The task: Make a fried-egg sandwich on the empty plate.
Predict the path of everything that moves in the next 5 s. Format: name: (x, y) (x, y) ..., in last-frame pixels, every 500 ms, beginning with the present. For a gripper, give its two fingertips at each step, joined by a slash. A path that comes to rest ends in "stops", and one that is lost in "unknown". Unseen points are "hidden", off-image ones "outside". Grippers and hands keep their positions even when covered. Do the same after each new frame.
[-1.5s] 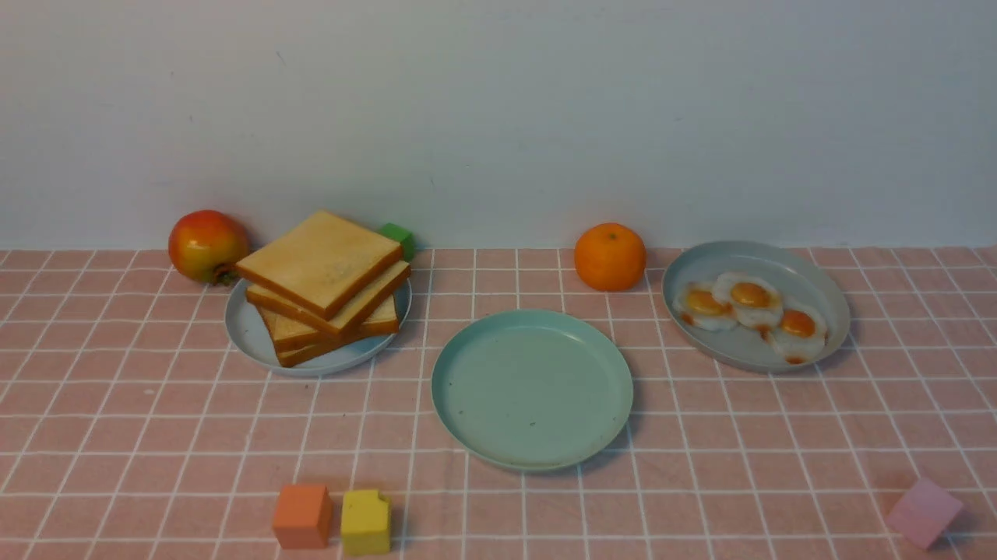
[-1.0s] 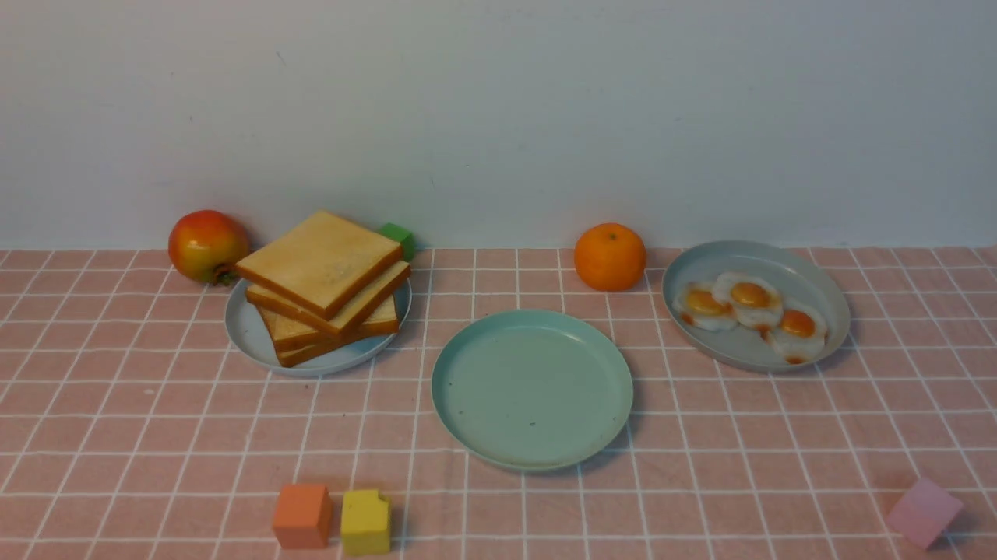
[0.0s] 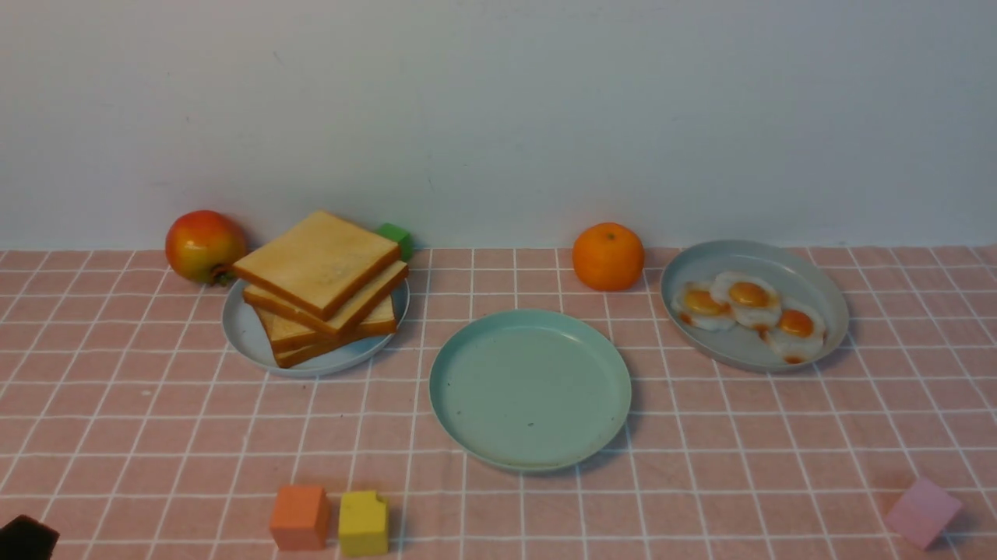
toast slice: (319, 264) (319, 264) (319, 264) (319, 264) (319, 264) (319, 264) (319, 264) (317, 264) (310, 261) (346, 226) (509, 353)
robot's left gripper: (12, 539)/(16, 522) (185, 503)/(186, 502) (252, 478)/(253, 478) (337, 350)/(339, 351) (358, 248)/(359, 248) (337, 257)/(375, 266) (338, 264)/(372, 275) (334, 263)/(376, 277) (352, 268)/(359, 271) (401, 214)/(403, 215) (566, 346)/(567, 347)

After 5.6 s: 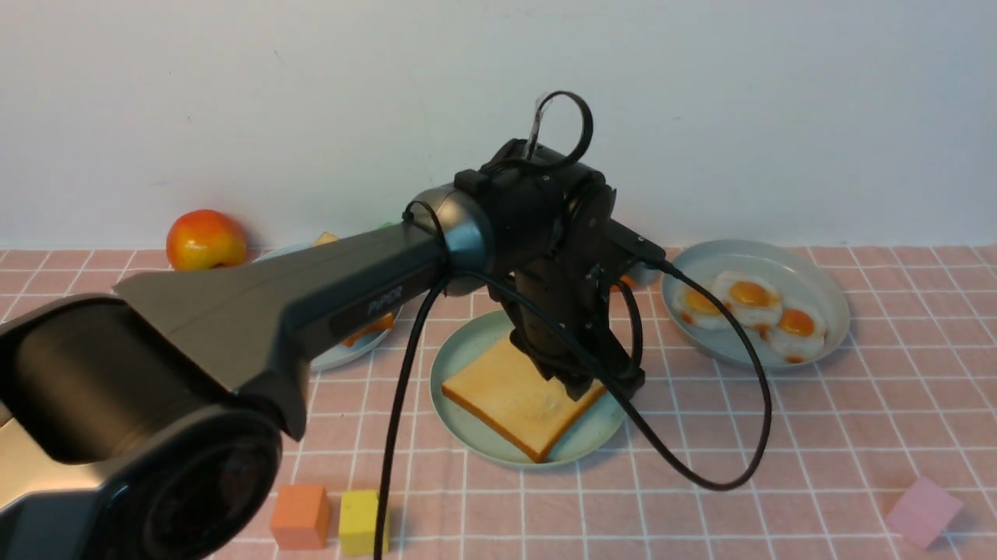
fried egg: (748, 297) (748, 297) (748, 297) (748, 297) (748, 297) (745, 296) (741, 267) (737, 239) (600, 292) hidden hidden
robot's left gripper: (564, 371)/(590, 388) (589, 249)/(617, 258) (341, 351)/(343, 352) (243, 468)/(245, 469) (248, 451)/(250, 452) (252, 412)/(253, 413) (252, 412)/(254, 413) (243, 420)/(245, 421) (232, 447)/(234, 448) (233, 447)/(234, 448) (242, 446)/(243, 447)
robot's right gripper: outside outside (850, 365)/(858, 360) (810, 299)/(821, 293) (760, 335)/(788, 296) (751, 342)/(768, 305) (751, 324)/(759, 307) (759, 260)/(763, 252) (592, 352)/(594, 340) (553, 353)/(555, 343) (552, 359)/(555, 344)

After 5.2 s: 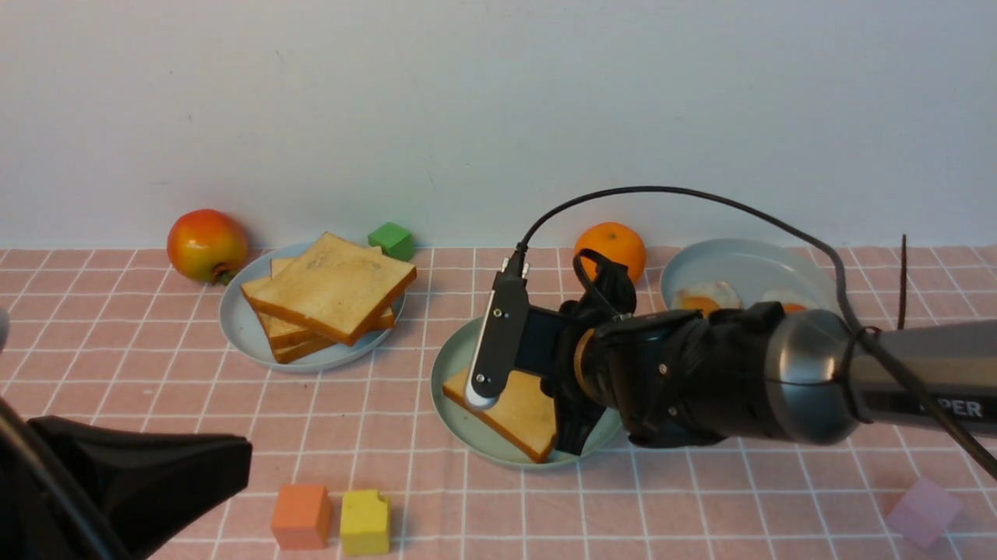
toast slice: (329, 286) (329, 286) (329, 286) (329, 286) (329, 286) (329, 286) (328, 286) (325, 286) (323, 275) (363, 281) (527, 365)
robot's left gripper: (242, 446)/(243, 447) (242, 446)/(243, 447) (320, 426)/(322, 426) (378, 303)/(380, 303) (367, 272)/(394, 280) (361, 280)/(403, 296) (361, 287)/(398, 302) (372, 292)/(390, 299) (377, 218)/(385, 221) (411, 235)/(419, 238) (586, 366)/(592, 372)
robot's right gripper: (551, 371)/(557, 338) (538, 392)/(554, 343) (759, 337)/(762, 333) outside outside outside outside outside outside outside outside

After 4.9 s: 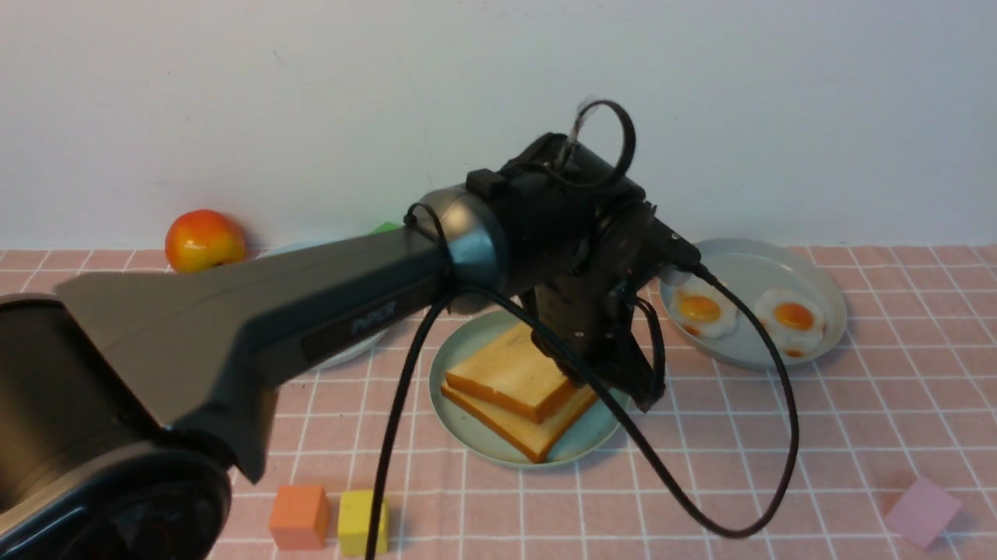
robot's left gripper: (586, 365)/(593, 371) (586, 362)/(593, 367) (575, 374)/(592, 386) (576, 337)/(602, 352) (578, 180)/(581, 180) (382, 405)/(384, 406) (286, 494)/(288, 495) (290, 537)/(291, 538) (290, 540)/(291, 541) stops

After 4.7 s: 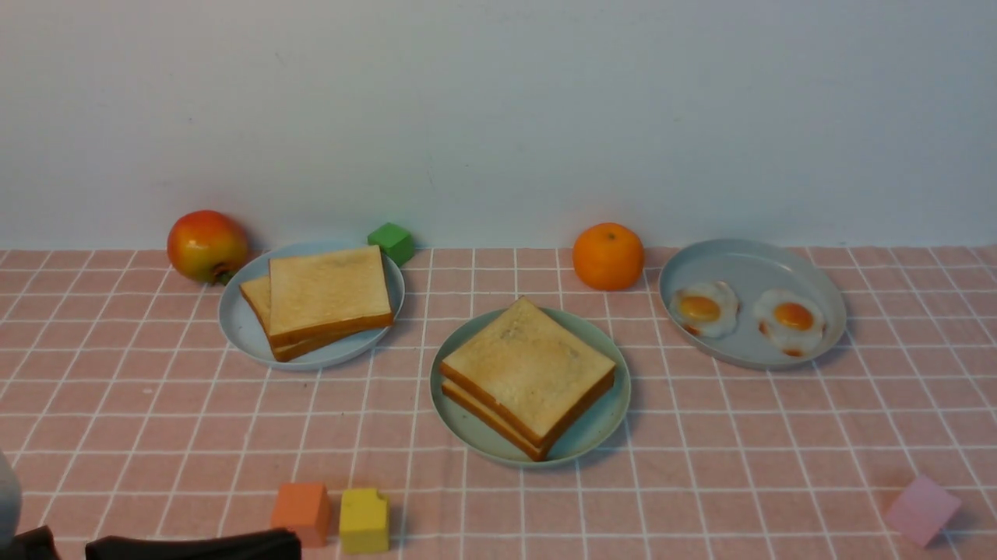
robot's left gripper: (290, 540)/(291, 541) (289, 546)/(291, 547) (289, 546)/(292, 549) (100, 473)/(102, 474) outside stops

